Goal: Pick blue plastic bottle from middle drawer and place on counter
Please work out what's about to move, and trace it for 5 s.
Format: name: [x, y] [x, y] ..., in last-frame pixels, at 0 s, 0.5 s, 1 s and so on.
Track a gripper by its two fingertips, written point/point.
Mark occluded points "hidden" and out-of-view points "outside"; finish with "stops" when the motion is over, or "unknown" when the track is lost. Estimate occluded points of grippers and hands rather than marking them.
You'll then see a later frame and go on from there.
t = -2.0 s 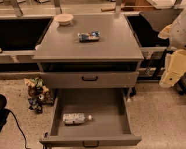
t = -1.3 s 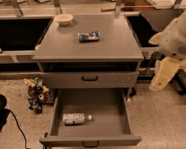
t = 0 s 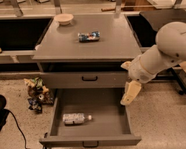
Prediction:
robot gripper with yellow fingers: [121, 66]/[123, 104] [117, 79]/[118, 115] [109, 87]/[111, 120] [102, 93]/[103, 123] [97, 95]/[98, 123] [91, 97]/[93, 124] [85, 100]/[86, 127] [80, 102]/[81, 127] [76, 106]/[77, 127] [75, 111]/[76, 125] [75, 112]/[76, 124]

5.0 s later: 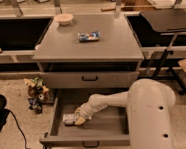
clear plastic bottle with blue-white label: [77, 119] [82, 115] [87, 111] [92, 108] [97, 105] [102, 100] [104, 95] [113, 83] [122, 70] [126, 58] [123, 46]
robot gripper with yellow fingers: [75, 112]/[76, 124] [80, 108]/[81, 120] [85, 104]/[86, 118] [90, 101]/[91, 115] [95, 98]/[97, 113] [100, 92]/[101, 108] [102, 87]/[104, 104] [111, 74]/[112, 92] [119, 61]/[121, 80] [124, 49]/[125, 69] [122, 37]/[121, 56]

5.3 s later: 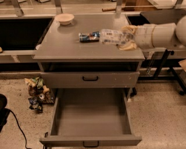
clear plastic bottle with blue-white label: [121, 38] [115, 30] [110, 29] [110, 31] [112, 33] [112, 37] [114, 39] [116, 41] [117, 41] [119, 42] [119, 42]
robot gripper with yellow fingers: [121, 29]/[119, 48] [115, 22]/[113, 39] [111, 20]/[109, 36] [111, 24]/[108, 38] [112, 26]/[109, 40] [113, 30]/[110, 43] [114, 32]/[112, 46] [116, 33]/[114, 47] [116, 34]/[115, 48] [117, 34]/[116, 48] [117, 34]/[117, 48]

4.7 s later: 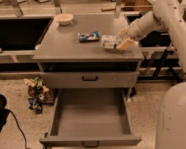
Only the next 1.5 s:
robot gripper with yellow fingers: [117, 35]/[117, 49] [117, 34]/[117, 48] [119, 32]/[118, 51] [121, 30]/[119, 54]

